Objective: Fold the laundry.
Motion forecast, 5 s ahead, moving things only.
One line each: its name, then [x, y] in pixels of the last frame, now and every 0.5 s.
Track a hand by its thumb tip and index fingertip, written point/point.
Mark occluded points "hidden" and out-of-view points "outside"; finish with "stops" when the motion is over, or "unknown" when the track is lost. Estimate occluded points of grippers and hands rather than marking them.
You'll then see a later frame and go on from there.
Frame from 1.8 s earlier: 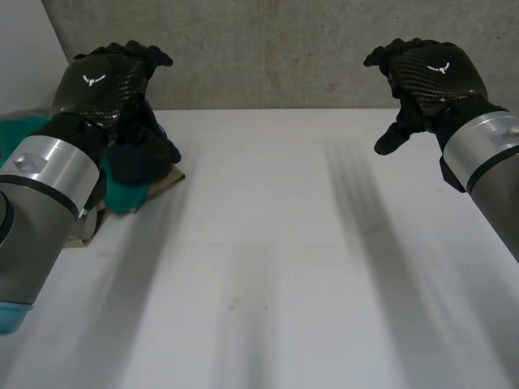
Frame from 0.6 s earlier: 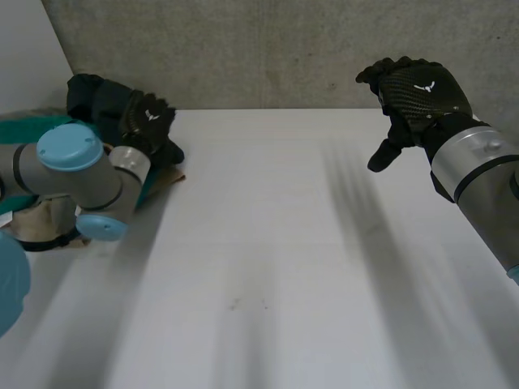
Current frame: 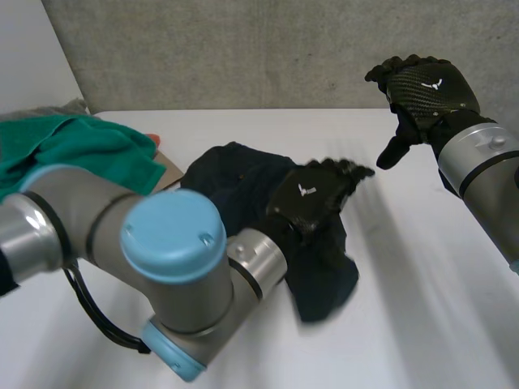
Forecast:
dark navy shorts: [272, 223] [272, 223] [277, 186] [308, 224] [326, 266] [323, 250] [310, 169] [298, 170] [289, 197] [282, 180] [293, 170]
left robot hand: [342, 266]/[371, 172] [241, 231]/[265, 160] [239, 124]/[257, 79] [324, 193]/[360, 129] [309, 299]/[345, 223] [231, 290]/[249, 228] [216, 109]/[223, 78] [218, 88]/[224, 68] [227, 129]/[236, 105] [228, 103]/[240, 73] [226, 110]/[240, 79]
right robot hand: [381, 165]/[367, 78] [363, 219]/[337, 145] [371, 222]/[344, 153] [413, 185]/[388, 115] [377, 167]/[354, 114] [312, 150]/[294, 120] [377, 69]/[364, 45] [390, 100]/[372, 72] [375, 165]/[347, 131] [368, 167]/[334, 136] [380, 145]/[355, 116]

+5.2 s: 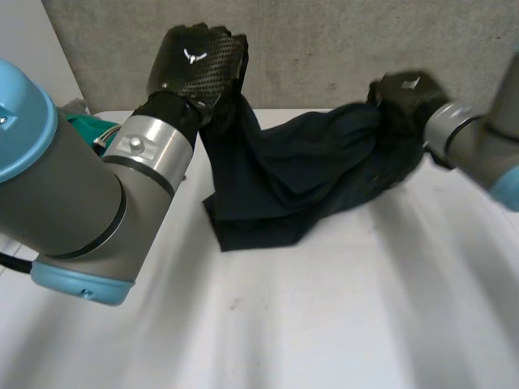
dark navy shorts: [302, 168] [369, 239] [332, 72] [326, 150] [328, 183] [332, 194] [329, 221] [328, 243] [343, 232] [345, 227] [342, 227]
left robot hand: [225, 122]/[240, 91] [242, 197]/[255, 170] [226, 43]/[235, 28] [236, 179]/[254, 146] [240, 225]/[259, 182] [236, 248]/[255, 215] [217, 276]/[242, 247] [254, 238]/[276, 209] [296, 189]/[311, 163] [295, 176]/[309, 147] [284, 172]/[298, 139]
right robot hand: [389, 130]/[373, 101] [401, 194]/[379, 168] [432, 56]/[418, 31] [389, 189]/[378, 156] [393, 229]/[380, 198] [397, 238]/[386, 207] [414, 267]/[390, 233] [420, 275]/[396, 239] [423, 218]/[404, 185] [419, 201]/[402, 161] [414, 196]/[397, 148]

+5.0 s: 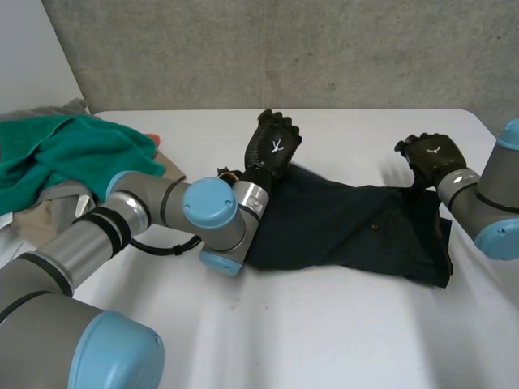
dark navy shorts: [342, 227] [342, 227] [366, 237] [365, 247] [337, 253] [329, 257] [336, 260] [337, 256] [335, 249] [342, 233] [409, 157]
left robot hand: [284, 172]/[298, 139] [278, 194]/[290, 158] [255, 194]/[273, 150] [256, 189]/[279, 132] [280, 192]/[305, 121] [300, 224]/[319, 158] [299, 254]/[318, 207] [295, 255]/[318, 208] [290, 237]/[318, 177] [284, 223]/[318, 149] [286, 212]/[318, 131]
right robot hand: [414, 196]/[397, 148] [421, 264]/[406, 209] [467, 273]/[452, 227] [456, 251]/[434, 202] [389, 236]/[358, 168] [367, 239]/[339, 177] [372, 261]/[348, 203] [377, 266]/[355, 215] [383, 261]/[360, 218] [397, 239]/[375, 201] [453, 170]/[445, 132]

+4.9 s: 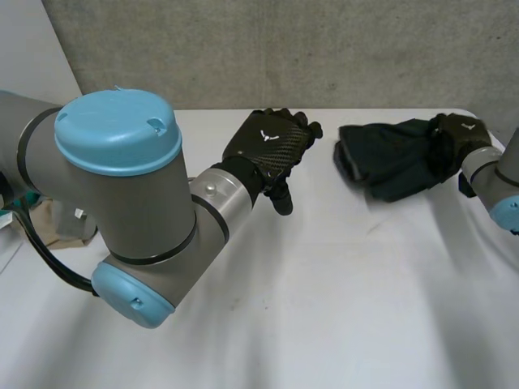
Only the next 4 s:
dark navy shorts: [395, 158] [465, 152] [470, 155] [475, 159] [478, 161] stops
green towel: [77, 160] [77, 160] [79, 158] [81, 155] [104, 164] [209, 225] [251, 249] [251, 249] [252, 243]
left robot hand: [285, 211]/[318, 130] [287, 215]/[319, 136] [219, 176]/[242, 114] [152, 138]/[164, 91] [116, 123]/[123, 84] [207, 204]/[227, 138] [206, 318]/[234, 253] [213, 343]/[240, 283] [211, 311]/[231, 263]
right robot hand: [440, 169]/[431, 131] [504, 174]/[499, 136] [469, 195]/[454, 145] [433, 215]/[409, 154] [406, 232]/[375, 163] [416, 238]/[386, 169] [420, 278]/[377, 215] [410, 284]/[370, 221] [410, 285]/[369, 222]

